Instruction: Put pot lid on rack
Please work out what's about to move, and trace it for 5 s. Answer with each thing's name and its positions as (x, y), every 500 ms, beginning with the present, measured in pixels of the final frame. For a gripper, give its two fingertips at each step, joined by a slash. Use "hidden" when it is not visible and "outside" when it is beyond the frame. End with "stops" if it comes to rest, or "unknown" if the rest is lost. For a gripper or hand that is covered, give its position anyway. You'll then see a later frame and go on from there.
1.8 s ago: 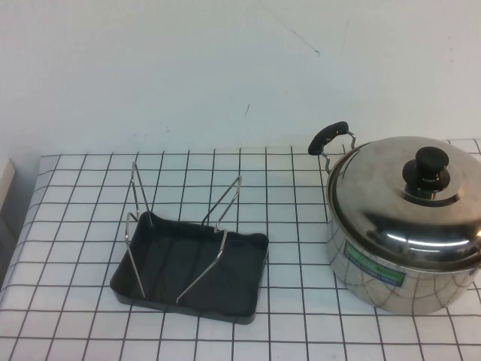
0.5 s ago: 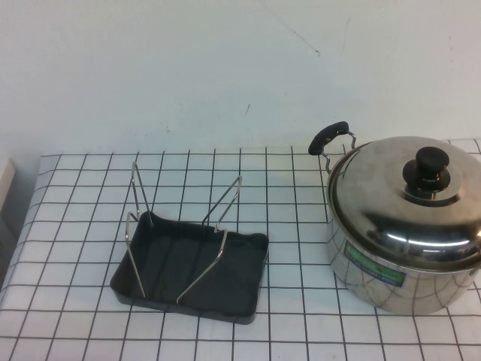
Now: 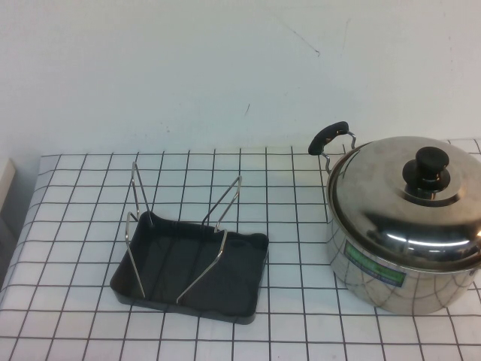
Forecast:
steel pot lid with black knob: (413, 202) (413, 202) (413, 202) (413, 202) (413, 202) (413, 202) (413, 202) (419, 186) (440, 156) (444, 141) (438, 139)
robot's right gripper: outside outside outside outside (431, 130)/outside (410, 150)/(469, 136) (397, 157)/(453, 145) (418, 138)/(446, 132) outside outside outside

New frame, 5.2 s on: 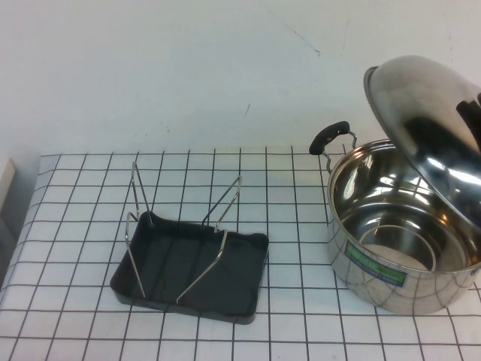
steel pot lid with black knob: (437, 138) (426, 143) (389, 151) (363, 174) (357, 185) (358, 181) (363, 182) (361, 178) (359, 188) (350, 185) (304, 151)
robot's left gripper: outside outside (5, 339)/(5, 339) (139, 239)/(142, 240) (169, 138)/(173, 137) (274, 170)/(301, 153) (279, 174)/(306, 155) (277, 193)/(305, 176) (270, 182)/(299, 165) (283, 168)/(308, 152) (305, 142)/(310, 138)
robot's right gripper: outside (476, 87)/outside (434, 78)/(437, 95) (388, 111)/(398, 121) (372, 123)/(392, 120) (366, 110)/(388, 103) (369, 113)/(391, 106) (378, 104)/(401, 98) (357, 120)/(379, 109) (352, 124)/(374, 111) (349, 122)/(377, 107)

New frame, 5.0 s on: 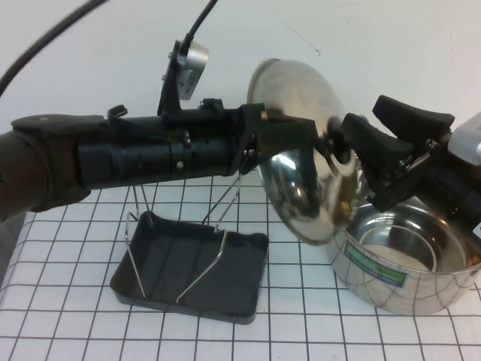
steel pot lid with black knob: (304, 151) (285, 105) (206, 126) (171, 156) (185, 168) (192, 184) (188, 195) (191, 206) (191, 212) (188, 213) (180, 212)
robot's left gripper: (305, 142)/(310, 138) (305, 132)/(309, 130) (218, 133)/(223, 133) (187, 155)/(193, 155) (209, 173)/(214, 174) (229, 200)/(235, 202) (214, 204)/(220, 206) (221, 213)/(226, 215) (212, 212)/(239, 222) (198, 177)/(226, 190) (167, 152)/(196, 167)
robot's right gripper: (349, 122)/(377, 107) (350, 118)/(385, 98) (373, 85)/(413, 52) (394, 68)/(439, 29) (393, 70)/(438, 30) (388, 76)/(433, 37) stops

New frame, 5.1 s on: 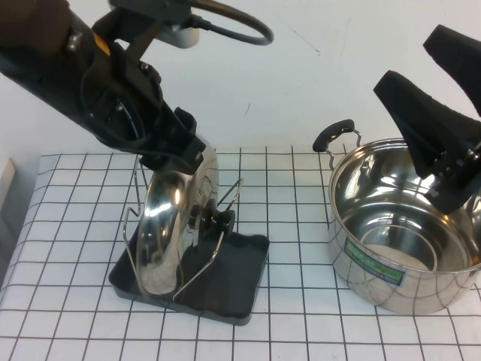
robot's left gripper: (165, 149)/(194, 163) (134, 82)/(137, 83) (15, 162)/(15, 162) outside outside outside stops
robot's right gripper: (386, 79)/(430, 40) (409, 58)/(442, 27) outside outside outside outside outside outside outside outside outside

